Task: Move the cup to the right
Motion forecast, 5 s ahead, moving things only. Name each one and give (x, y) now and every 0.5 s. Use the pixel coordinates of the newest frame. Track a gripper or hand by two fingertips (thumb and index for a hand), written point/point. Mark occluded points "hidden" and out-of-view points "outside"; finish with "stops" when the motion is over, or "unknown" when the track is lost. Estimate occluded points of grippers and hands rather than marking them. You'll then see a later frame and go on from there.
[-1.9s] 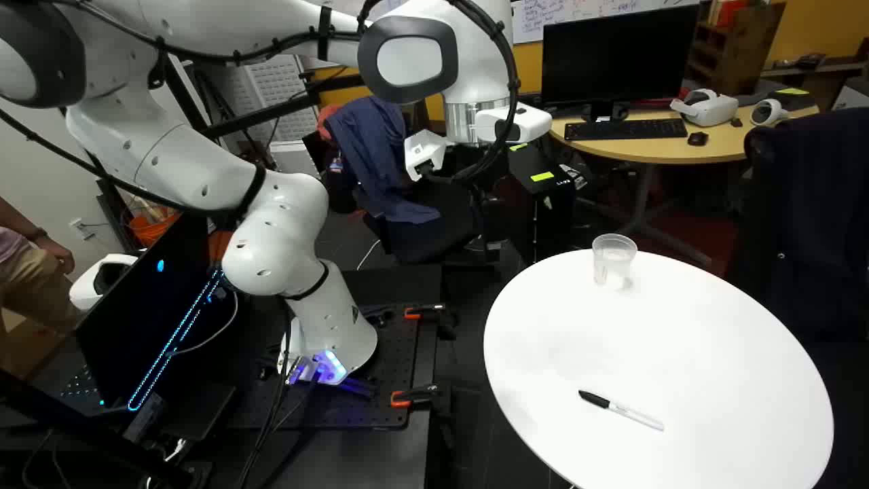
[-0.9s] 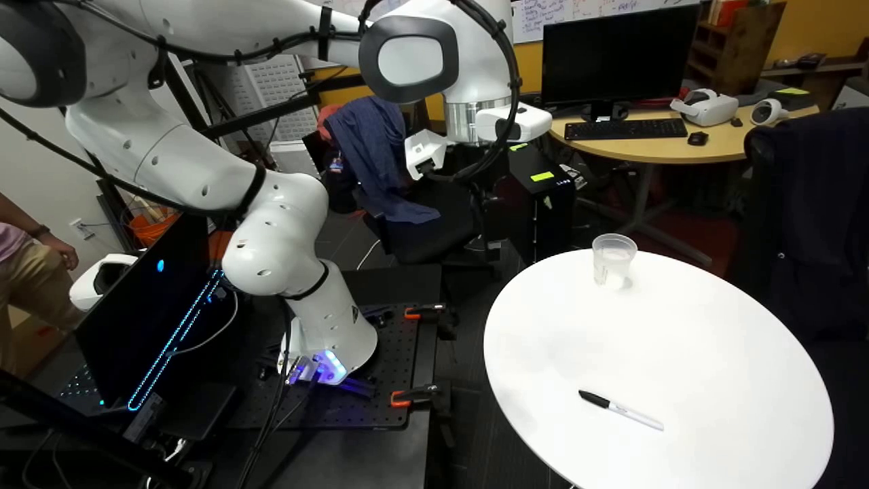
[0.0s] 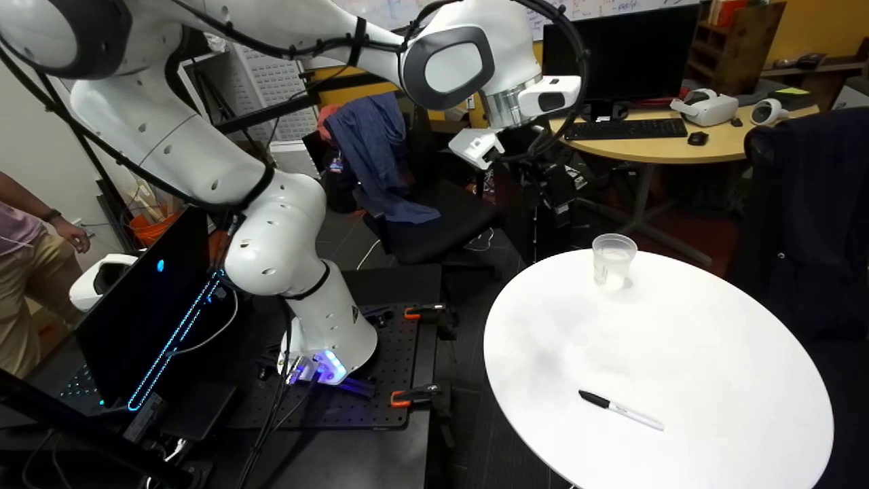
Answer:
human hand on the left: outside outside (5, 210)/(14, 226) (20, 215)/(39, 231) (28, 223)/(47, 239) (33, 229)/(48, 244) (37, 236)/(51, 251) (42, 240)/(55, 254) stops
gripper: (564, 222)/(536, 207) (600, 215)/(568, 201) (615, 223)/(582, 208) (627, 230)/(593, 215) (634, 243)/(601, 226) (637, 252)/(604, 235) (642, 261)/(609, 243) (646, 270)/(614, 250) (650, 273)/(618, 252) (649, 276)/(622, 258) (640, 272)/(631, 266)

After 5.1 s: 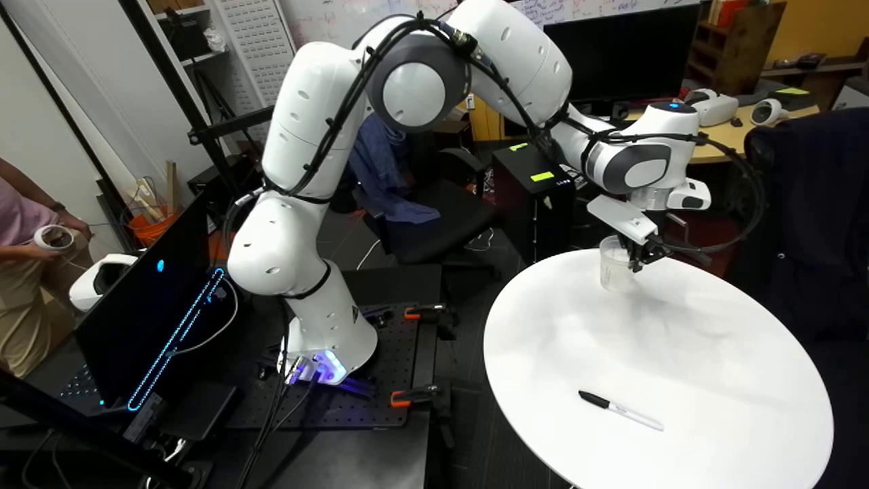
clear plastic cup: (619, 264) (620, 264) (618, 250) (630, 252) (645, 256) (660, 261) (680, 280) (693, 300) (694, 317) (689, 330) (687, 349)
human hand on the left: (48, 240)/(61, 254) (37, 228)/(51, 243) (21, 217)/(37, 232) outside outside outside outside outside outside outside outside
gripper: (638, 270)/(634, 268) (637, 264)/(635, 263) (634, 251)/(632, 250) (646, 234)/(644, 233) (663, 241)/(661, 240) (673, 264)/(672, 262) (692, 293)/(691, 291) (698, 315)/(697, 312) (698, 334)/(697, 331) (683, 341)/(682, 338) (681, 364)/(681, 361)

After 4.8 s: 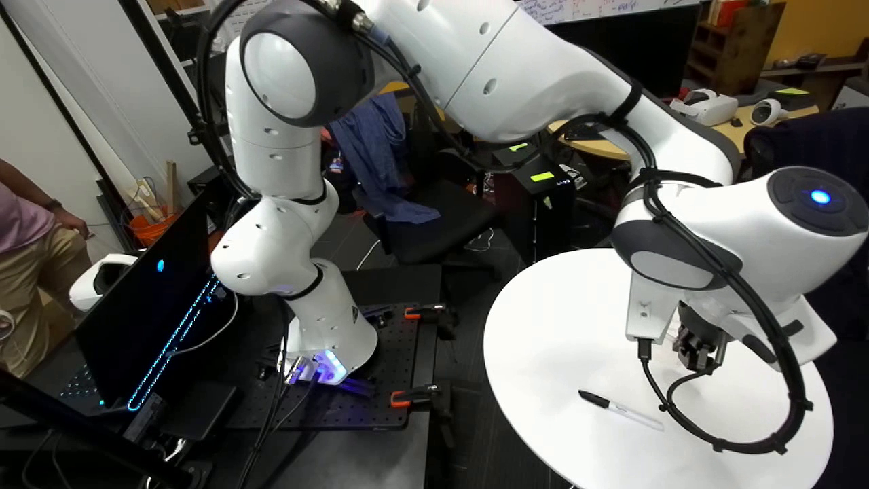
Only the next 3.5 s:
clear plastic cup: (688, 341) (684, 360) stops
human hand on the right: (76, 232)/(86, 240) (76, 232)/(86, 240) (76, 232)/(86, 240) (80, 237)/(88, 246) (83, 242)/(92, 251) (89, 243)/(96, 252) (85, 246)/(91, 255) (80, 249)/(86, 258)
gripper: (681, 353)/(681, 350) (685, 377)/(685, 374) (693, 388)/(695, 365) (697, 398)/(703, 349) (679, 358)/(686, 308) (643, 307)/(645, 260) (632, 298)/(632, 253) (632, 299)/(632, 254)

